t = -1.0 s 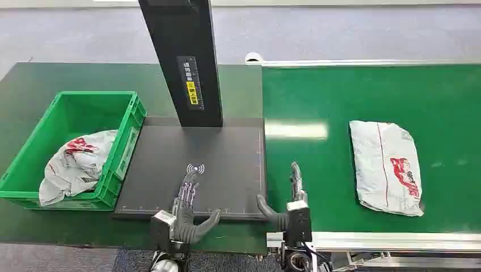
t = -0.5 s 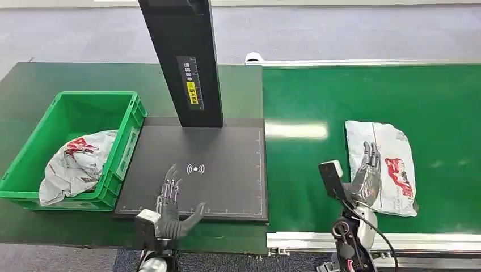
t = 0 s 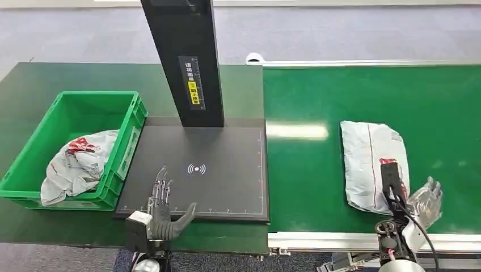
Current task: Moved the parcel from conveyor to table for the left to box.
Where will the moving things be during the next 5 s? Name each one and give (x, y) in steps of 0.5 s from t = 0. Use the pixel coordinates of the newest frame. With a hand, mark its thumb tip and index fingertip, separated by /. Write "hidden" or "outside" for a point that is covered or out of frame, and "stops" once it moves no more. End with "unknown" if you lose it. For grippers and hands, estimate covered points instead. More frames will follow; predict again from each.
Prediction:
white parcel with red print: (375, 168) (375, 163) (363, 168) (326, 147) (243, 117) (210, 138) (201, 150) stops
left robot hand: (195, 204)/(165, 167) (192, 205)/(163, 169) (191, 204)/(162, 168) (192, 202)/(161, 166) (183, 188)/(145, 151) (179, 186)/(141, 150) (178, 185)/(139, 149) (181, 186)/(143, 148) (199, 186)/(166, 145) (217, 185)/(195, 142) (224, 188)/(214, 146)
right robot hand: (395, 197)/(430, 178) (394, 203)/(423, 198) (386, 197)/(398, 190) (351, 162)/(360, 155) (258, 137)/(264, 125) (196, 167)/(205, 139) (181, 182)/(197, 134) (185, 182)/(207, 126) (243, 160)/(287, 93) (315, 162)/(378, 100) (342, 160)/(413, 104)

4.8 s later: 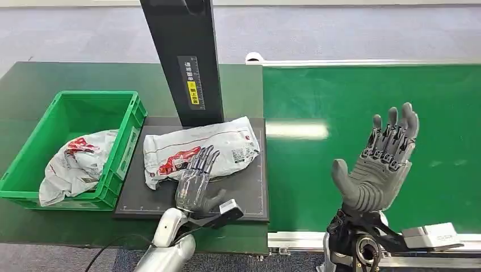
white parcel with red print: (201, 153) (201, 153) (201, 155) (198, 155) (149, 127) (83, 92) (68, 90) (80, 105) stops
white parcel with black print: hidden hidden hidden hidden hidden (479, 125) (477, 125) (475, 126) (474, 131) (472, 136) (470, 141)
left robot hand: (224, 191)/(211, 147) (225, 185)/(219, 145) (219, 179)/(217, 154) (207, 169)/(207, 154) (136, 120)/(131, 108) (55, 74)/(43, 60) (34, 72)/(13, 41) (44, 88)/(15, 41) (63, 97)/(29, 51) (148, 145)/(97, 101) (213, 208)/(191, 158)
right robot hand: (338, 161)/(407, 104) (349, 159)/(422, 104) (350, 155)/(426, 103) (352, 154)/(428, 104) (362, 163)/(433, 115) (366, 173)/(432, 125) (364, 178)/(425, 130) (363, 179)/(422, 134) (360, 179)/(417, 136) (327, 178)/(377, 143) (265, 185)/(296, 153)

